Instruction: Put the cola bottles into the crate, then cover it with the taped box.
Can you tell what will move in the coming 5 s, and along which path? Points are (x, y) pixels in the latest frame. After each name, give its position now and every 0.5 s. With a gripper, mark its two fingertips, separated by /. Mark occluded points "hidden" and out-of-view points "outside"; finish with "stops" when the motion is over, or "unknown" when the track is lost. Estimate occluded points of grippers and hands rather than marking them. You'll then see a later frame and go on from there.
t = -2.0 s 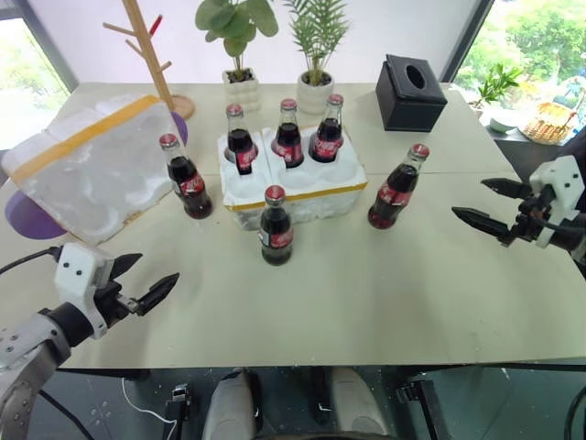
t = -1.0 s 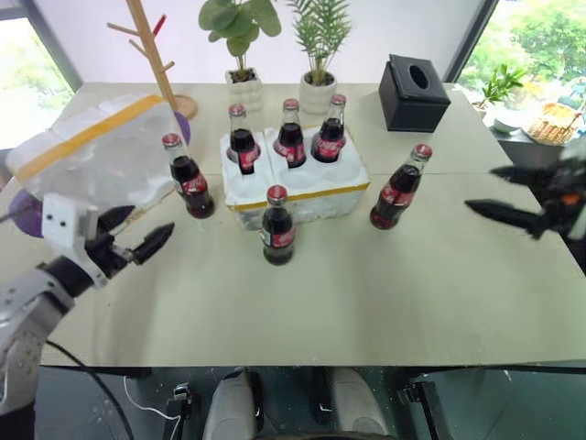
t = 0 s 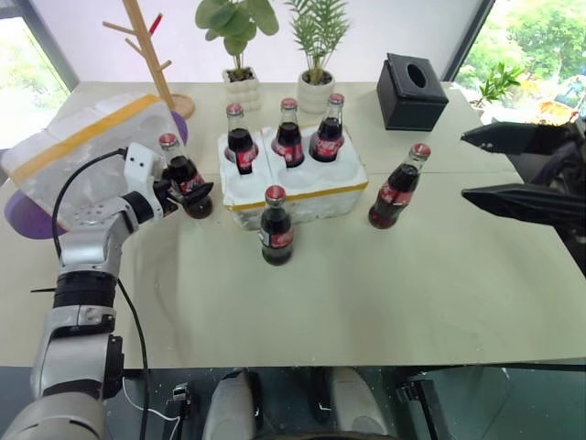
glass cola bottle: (187, 179) (213, 149) (239, 120) (244, 148) (255, 169) (245, 170) stops
glass cola bottle: (277, 228) (277, 228) (277, 228) (277, 228) (277, 228) (277, 228) (277, 228) (275, 229) (311, 143) (299, 152) (297, 161)
left gripper: (183, 167)/(214, 183) (214, 141)/(242, 161) (245, 115)/(269, 139) (248, 142)/(271, 167) (260, 155)/(283, 181) (223, 141)/(248, 179) (196, 212)/(210, 256) (202, 203)/(219, 247) (205, 187)/(224, 229) (209, 181)/(228, 222) (223, 172)/(243, 214)
right gripper: (460, 137)/(460, 192) (450, 144)/(445, 195) (441, 151)/(431, 198) (443, 157)/(428, 196) (412, 170)/(401, 211) (344, 196)/(329, 237) (291, 213)/(274, 247) (275, 216)/(256, 242) (307, 136)/(287, 159) (296, 147)/(276, 171) (301, 153)/(280, 179)

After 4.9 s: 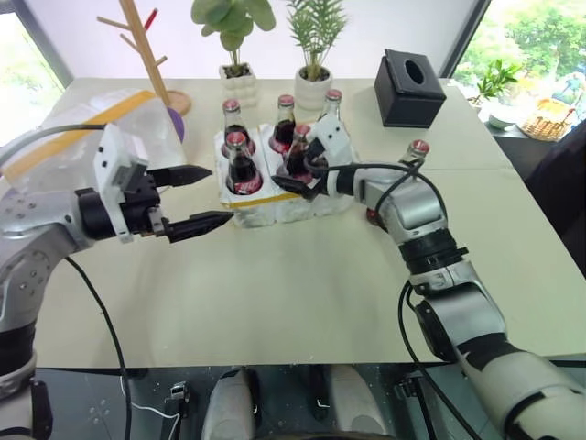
glass cola bottle: (397, 189) (397, 189) (397, 189) (397, 189) (418, 165) (402, 81) (347, 140) (340, 155) stops
left gripper: (213, 172)/(234, 214) (261, 171)/(277, 216) (295, 168)/(306, 216) (301, 167)/(311, 215) (294, 165)/(306, 212) (284, 162)/(300, 207) (274, 160)/(293, 204) (264, 159)/(282, 203) (89, 166)/(119, 205) outside (60, 188)/(75, 218)
right gripper: (289, 153)/(270, 178) (349, 154)/(320, 182) (422, 184)/(384, 198) (414, 180)/(383, 193) (419, 157)/(390, 170) (391, 80)/(362, 95) (341, 137)/(317, 154) (336, 148)/(310, 165) (428, 93)/(398, 116) (388, 103)/(375, 148) (403, 95)/(390, 148)

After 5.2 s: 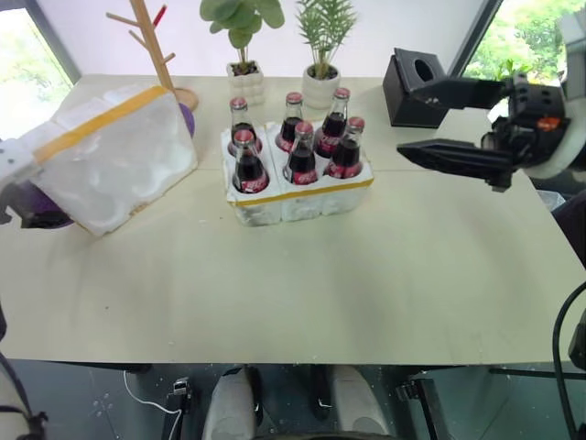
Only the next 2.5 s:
white foam box with yellow tape: (107, 159) (113, 156) (177, 35) (270, 57) (313, 104) (306, 126)
left gripper: (60, 188)/(75, 218) (60, 183)/(73, 203) (125, 50)/(136, 75) (201, 54)/(207, 74) (226, 93)/(231, 111) (205, 118)/(215, 153)
right gripper: (408, 93)/(396, 148) (407, 106)/(394, 159) (429, 124)/(411, 169) (438, 125)/(417, 166) (441, 124)/(419, 163) (431, 126)/(411, 164)

